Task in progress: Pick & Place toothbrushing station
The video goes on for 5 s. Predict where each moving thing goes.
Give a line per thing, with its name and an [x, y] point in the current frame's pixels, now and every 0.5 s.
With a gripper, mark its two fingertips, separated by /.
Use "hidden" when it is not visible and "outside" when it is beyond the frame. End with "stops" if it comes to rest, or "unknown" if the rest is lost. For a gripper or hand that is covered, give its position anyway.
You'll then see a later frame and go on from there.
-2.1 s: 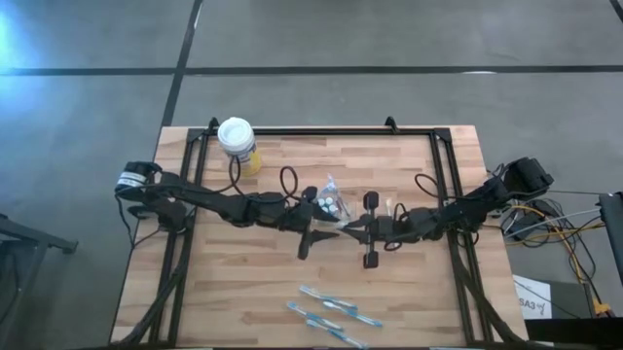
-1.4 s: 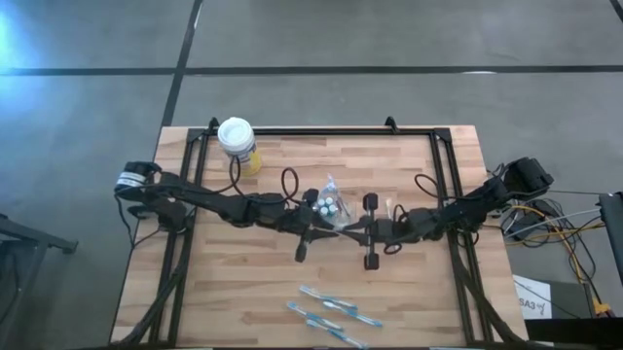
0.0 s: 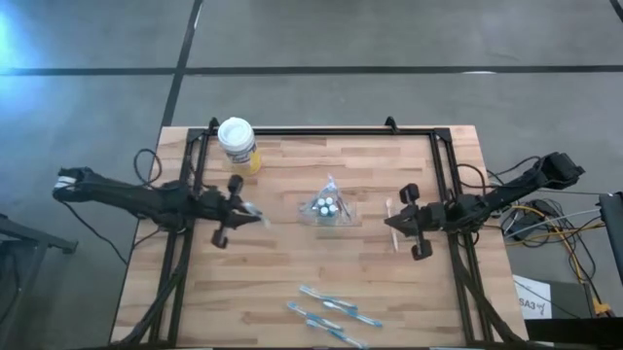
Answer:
blue and white toothbrush: [256, 215] [234, 205] [235, 203] [256, 199] [292, 196] [304, 196] [307, 198] [306, 198] stops
robot's left gripper: [260, 212]/[259, 215] [240, 206]/[240, 208] [239, 203]/[238, 206] [267, 195]/[267, 199] [301, 193]/[301, 195] [308, 193]/[309, 195] [311, 196]/[312, 198] [311, 197]/[312, 199] [310, 195]/[311, 198] [309, 193]/[312, 203] [306, 188]/[308, 200]

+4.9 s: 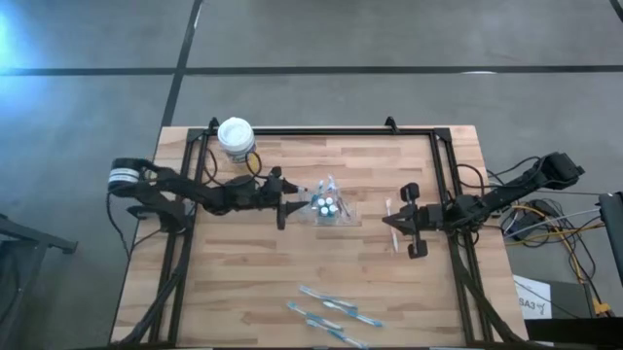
robot's left gripper: [308, 189]/[310, 201] [287, 187]/[288, 200] [264, 205]/[264, 207] [259, 218]/[259, 218] [251, 216]/[251, 216] [242, 214]/[242, 214] stops
robot's right gripper: [383, 220]/[383, 220] [383, 220]/[383, 220] [382, 220]/[382, 220] [378, 216]/[378, 216] [376, 219]/[376, 219] [376, 219]/[376, 219] [384, 208]/[384, 208] [398, 223]/[398, 222] [394, 230]/[397, 227] [391, 228]/[401, 221] [387, 230]/[396, 223]

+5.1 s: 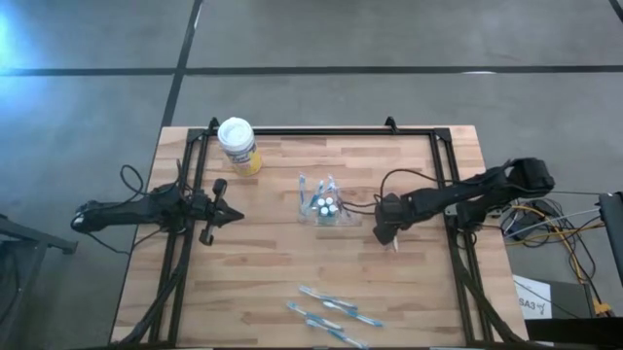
pale pink toothbrush: [392, 225] [391, 226] [390, 227] [384, 220] [377, 213] [395, 206] [410, 203] [408, 206] [404, 207] [403, 205] [381, 207]
robot's right gripper: [387, 231]/[397, 224] [386, 229]/[389, 226] [387, 228]/[387, 227] [377, 215]/[377, 214] [373, 217]/[373, 216] [391, 210]/[391, 209] [412, 204]/[412, 203] [404, 213]/[403, 211] [401, 214]/[401, 213] [401, 210]/[401, 209] [378, 209]/[378, 208]

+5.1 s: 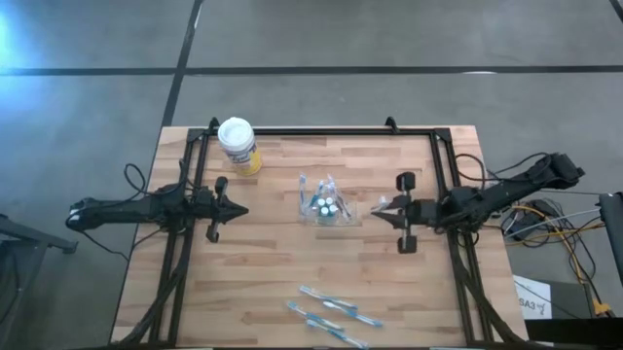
pale pink toothbrush: [376, 208] [348, 207] [348, 202] [348, 198] [344, 198] [341, 199] stops
robot's right gripper: [372, 211]/[372, 210] [346, 211]/[346, 209] [347, 202]/[347, 201] [348, 197]/[348, 196] [343, 198]/[343, 197] [342, 201]/[343, 200] [341, 202]/[342, 201] [339, 205]/[344, 198] [343, 208]/[349, 197] [372, 215]/[372, 214] [398, 218]/[397, 218]

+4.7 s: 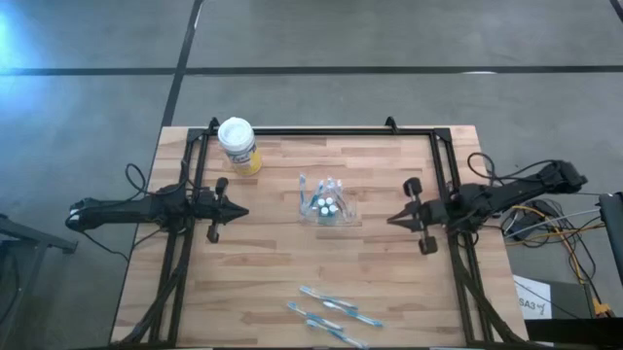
robot's right gripper: [387, 222]/[387, 222] [403, 217]/[403, 217] [404, 220]/[404, 220] [400, 224]/[400, 223] [398, 219]/[398, 218] [386, 222]/[386, 222] [365, 267]/[365, 267] [356, 292]/[356, 291] [339, 328]/[341, 318] [342, 323]/[344, 315] [351, 315]/[353, 309]

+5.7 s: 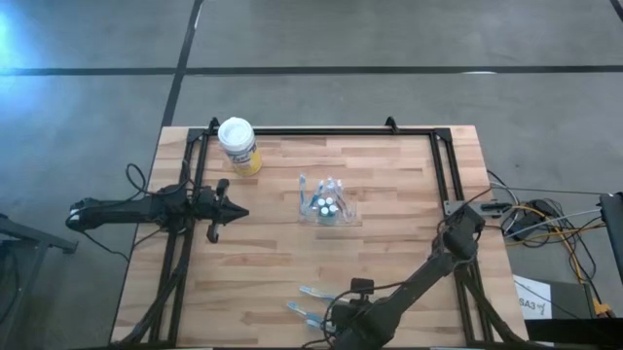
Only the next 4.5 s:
blue and white toothbrush: [351, 312] [340, 301] [379, 257] [394, 241] [411, 228] [412, 227] [408, 219] [401, 214] [383, 216] [367, 218]
robot's left gripper: [249, 214]/[249, 215] [249, 214]/[249, 215] [249, 214]/[249, 215] [249, 213]/[249, 215] [249, 213]/[249, 214] [248, 210]/[247, 211] [246, 190]/[246, 191] [261, 182]/[261, 185] [293, 179]/[295, 190] [321, 191]/[321, 204]
robot's right gripper: [353, 312]/[353, 311] [336, 301]/[336, 301] [370, 259]/[370, 258] [397, 235]/[396, 234] [406, 230]/[406, 229] [407, 230]/[406, 230] [404, 214]/[404, 213] [401, 212]/[401, 211] [377, 218]/[377, 217] [352, 213]/[352, 212]

